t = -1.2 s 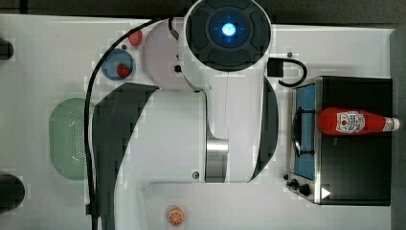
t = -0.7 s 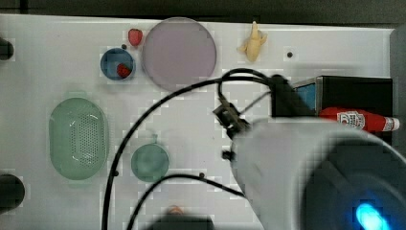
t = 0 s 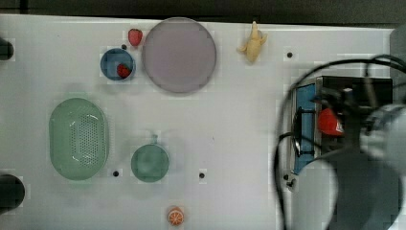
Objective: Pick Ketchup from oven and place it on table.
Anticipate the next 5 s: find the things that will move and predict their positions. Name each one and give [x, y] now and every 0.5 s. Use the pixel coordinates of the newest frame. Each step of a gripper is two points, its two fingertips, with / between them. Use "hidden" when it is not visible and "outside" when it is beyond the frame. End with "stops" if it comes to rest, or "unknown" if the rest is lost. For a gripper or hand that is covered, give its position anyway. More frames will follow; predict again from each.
red ketchup bottle: [356, 121] [356, 121] [356, 121] [357, 123] [362, 122] [366, 119] hidden hidden hidden hidden [219, 104]
gripper: [342, 147]/[328, 103] [381, 157]/[376, 117] [362, 137]/[362, 102] [350, 144]/[349, 112] [355, 135]/[356, 109] [361, 131]/[362, 106] [353, 132]/[347, 104] [253, 103]/[233, 76] [205, 124]/[187, 107] [219, 137]/[206, 122] [219, 138]/[206, 121]

